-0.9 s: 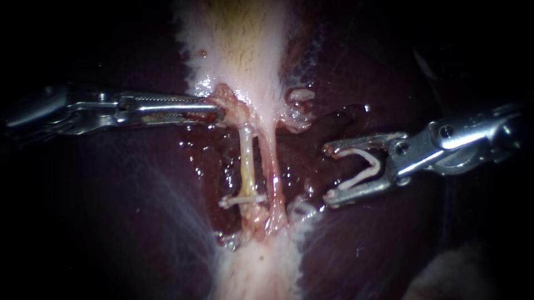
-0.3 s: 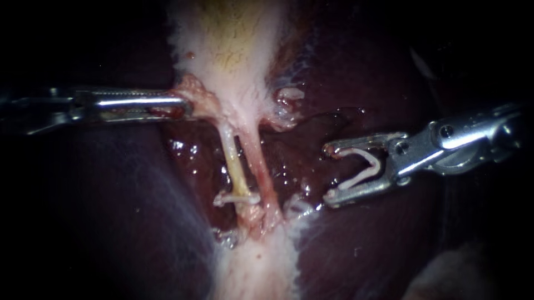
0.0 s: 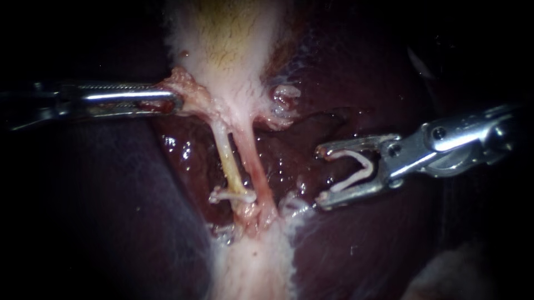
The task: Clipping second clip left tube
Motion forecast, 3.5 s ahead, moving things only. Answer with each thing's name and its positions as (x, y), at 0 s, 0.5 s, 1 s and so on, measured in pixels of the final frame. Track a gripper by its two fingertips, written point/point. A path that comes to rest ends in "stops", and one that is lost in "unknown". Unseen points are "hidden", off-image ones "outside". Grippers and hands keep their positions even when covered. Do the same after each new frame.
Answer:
white surgical clip: (350, 172) (295, 185) (270, 187) (259, 183) (237, 197) (224, 219) (219, 230) (216, 228)
yellowish duct tube: (228, 164) (229, 165) (229, 165) (229, 164) (226, 166) (221, 175) (219, 182) (221, 183)
right gripper: (318, 151)/(318, 202) (266, 164)/(263, 211) (245, 167)/(239, 211) (239, 165)/(230, 206) (216, 178)/(209, 220) (197, 198)/(193, 243) (190, 214)/(189, 254) (186, 222)/(187, 244)

